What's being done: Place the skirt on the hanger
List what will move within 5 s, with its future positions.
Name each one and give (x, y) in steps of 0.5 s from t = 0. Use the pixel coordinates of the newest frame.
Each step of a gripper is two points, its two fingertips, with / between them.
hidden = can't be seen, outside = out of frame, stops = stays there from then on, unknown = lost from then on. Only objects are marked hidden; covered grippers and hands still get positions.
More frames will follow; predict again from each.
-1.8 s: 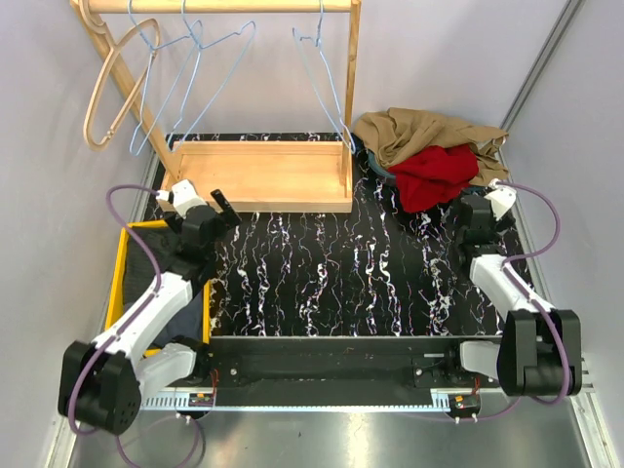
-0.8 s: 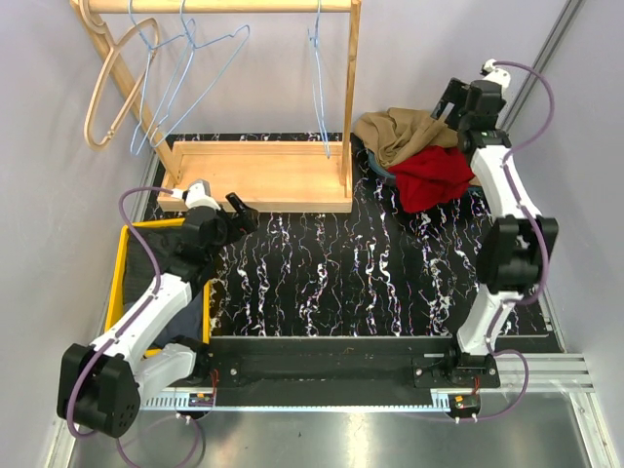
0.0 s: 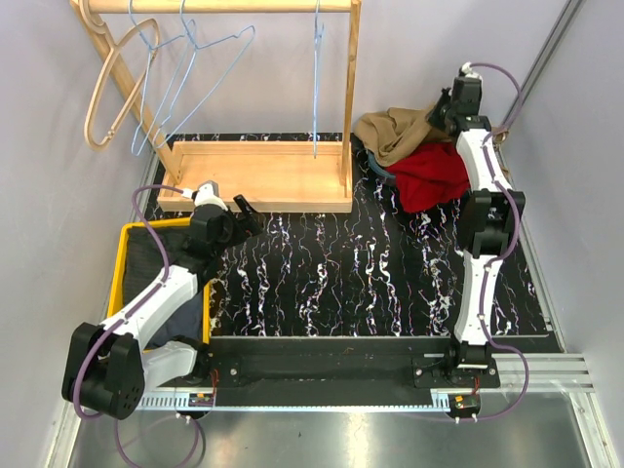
tan pleated skirt: (429, 137) (439, 109) (432, 108) (408, 171) (366, 236) (346, 254) (343, 262) (343, 264) (343, 264) (343, 264) (348, 249)
robot's left gripper: (236, 227)/(263, 216) (236, 225)/(262, 214) (234, 225)/(260, 214) (232, 222)/(258, 210) (226, 231)/(253, 219) (224, 234)/(251, 221) (233, 244)/(260, 232) (262, 262)/(286, 255) (265, 295)/(289, 287) (285, 297)/(296, 294) (289, 262)/(291, 262)
robot's right gripper: (430, 114)/(431, 115) (449, 32)/(450, 32) outside (459, 12)/(460, 12) (360, 158)/(361, 158) (310, 225)/(311, 225) (297, 272)/(328, 264) (337, 212)/(370, 212) (324, 201)/(355, 195) (345, 215)/(348, 214) (370, 196)/(370, 196)

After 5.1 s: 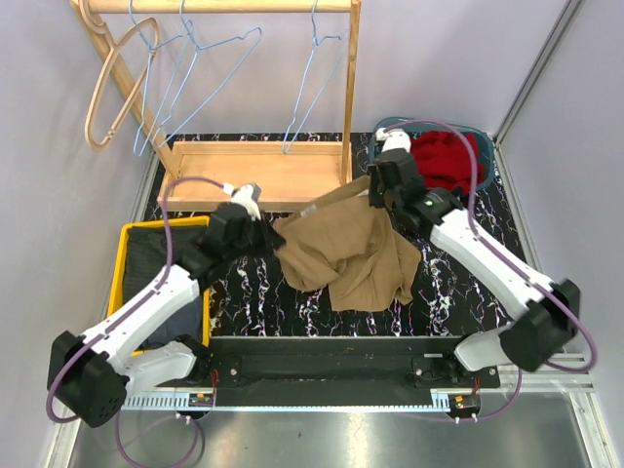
tan pleated skirt: (349, 246) (336, 205) (340, 256) (341, 267) (343, 267) (344, 267) stops
robot's left gripper: (282, 239)/(283, 239) (257, 164)/(259, 165) (281, 276)/(282, 276) (273, 281)/(292, 285) (274, 256)/(297, 262) (285, 268)/(304, 272) (286, 274)/(301, 277) (288, 277)/(301, 280) (296, 281)/(298, 281) (298, 281)/(299, 281) (292, 279)/(306, 283)
robot's right gripper: (375, 188)/(375, 188) (394, 153)/(394, 153) (386, 266)/(386, 266) (384, 257)/(404, 266) (378, 242)/(395, 246) (342, 265)/(347, 264) (323, 261)/(326, 260) (313, 269)/(316, 268) (309, 275)/(314, 273) stops

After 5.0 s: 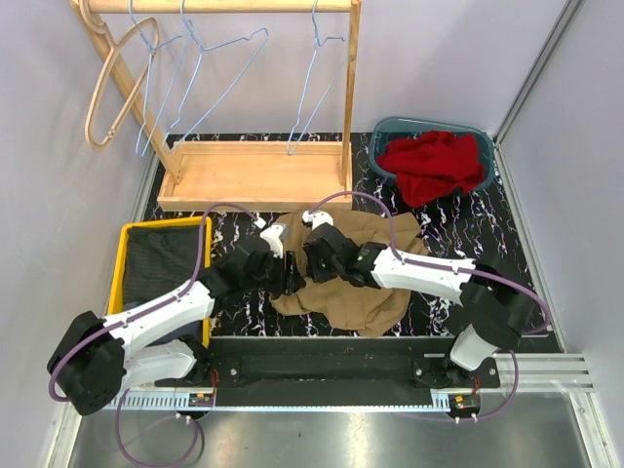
robot's left gripper: (292, 279)/(305, 283) (291, 275)/(308, 279) (290, 283)/(308, 288) (287, 289)/(305, 296) (285, 315)/(303, 321) (279, 313)/(279, 313) (287, 275)/(287, 275) (287, 259)/(287, 259) (292, 263)/(292, 263) (296, 271)/(296, 271) (294, 271)/(298, 272)
robot's right gripper: (310, 273)/(313, 272) (323, 288)/(326, 287) (332, 303)/(334, 302) (333, 307)/(335, 306) (325, 298)/(328, 298) (330, 303)/(332, 302) (332, 301)/(333, 301) (315, 285)/(330, 282) (311, 262)/(323, 258) (321, 251)/(328, 250) (318, 251)/(326, 249)

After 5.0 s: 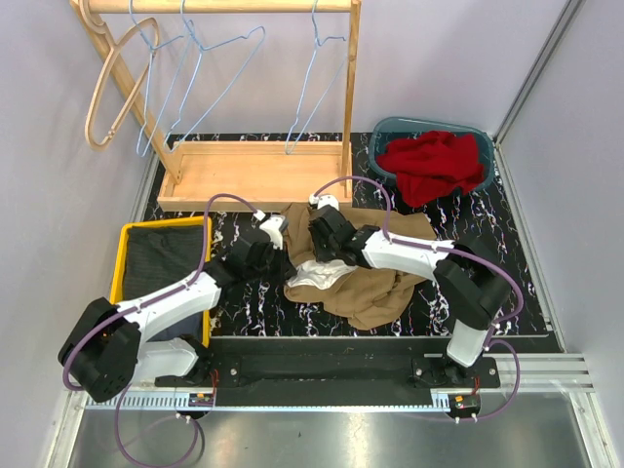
light blue wire hanger: (316, 80) (315, 80) (315, 80) (316, 80) (323, 80) (336, 82) (350, 102) (381, 193) (376, 255) (379, 275) (376, 289)
robot's left gripper: (296, 271)/(297, 271) (275, 258)/(301, 263) (263, 257)/(291, 262) (260, 258)/(288, 263) (260, 258)/(288, 263) (260, 259)/(288, 264) (262, 260)/(289, 265) (293, 294)/(304, 299) (295, 303)/(306, 307) (289, 277)/(301, 280) (288, 274)/(299, 276)
robot's right gripper: (318, 251)/(325, 249) (317, 203)/(346, 197) (309, 121)/(345, 115) (286, 71)/(322, 68) (318, 81)/(323, 80) (331, 66)/(331, 66) (343, 107)/(343, 107) (375, 200)/(375, 200) (376, 262)/(376, 262) (380, 292)/(380, 292) (379, 299)/(379, 299)

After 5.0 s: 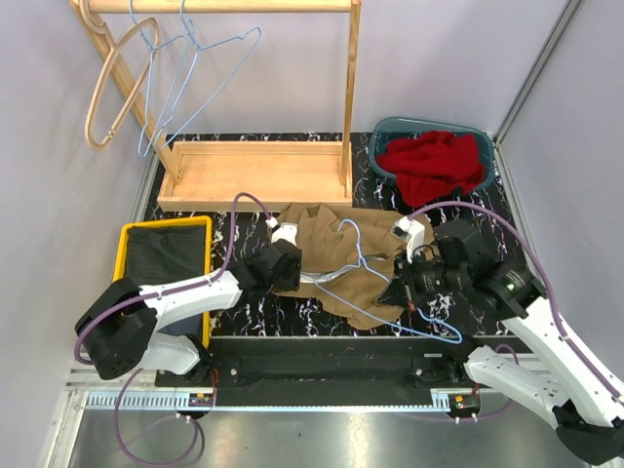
light blue wire hanger: (376, 290) (371, 280) (361, 285) (355, 287) (351, 289) (346, 291) (342, 292) (342, 292) (339, 292) (335, 291) (339, 286)
robot's left gripper: (288, 274)/(299, 276) (284, 273)/(296, 275) (281, 281)/(292, 282) (276, 285)/(286, 284) (270, 281)/(283, 277) (270, 276)/(281, 272) (271, 271)/(277, 269) (274, 266)/(274, 266) (271, 258)/(271, 258) (270, 263)/(270, 263) (269, 266)/(269, 266)
robot's right gripper: (379, 299)/(379, 299) (370, 285)/(370, 285) (359, 294)/(359, 294) (352, 300)/(352, 300) (351, 299)/(351, 299) (341, 303)/(341, 303) (339, 303)/(339, 303) (340, 302)/(340, 302) (339, 304)/(339, 304) (334, 304)/(334, 304) (344, 294)/(344, 294)

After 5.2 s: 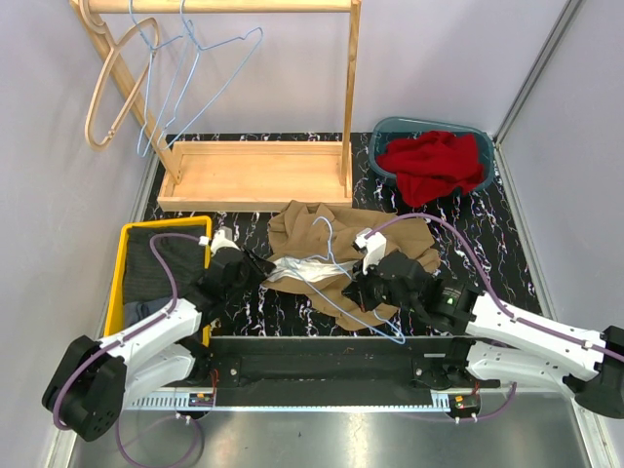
robot's left gripper: (269, 268)/(274, 265) (277, 274)/(286, 271) (274, 269)/(283, 266) (281, 265)/(282, 264) (274, 255)/(274, 255) (271, 252)/(271, 252) (273, 252)/(273, 252) (271, 251)/(271, 251) (270, 251)/(270, 251) stops
robot's right gripper: (344, 290)/(344, 290) (341, 288)/(341, 288) (341, 288)/(341, 288) (341, 289)/(341, 289) (346, 289)/(346, 289) (345, 296)/(345, 296) (336, 296)/(336, 296) (336, 301)/(336, 301) (338, 301)/(338, 301) (331, 295)/(331, 295) (337, 296)/(337, 296)

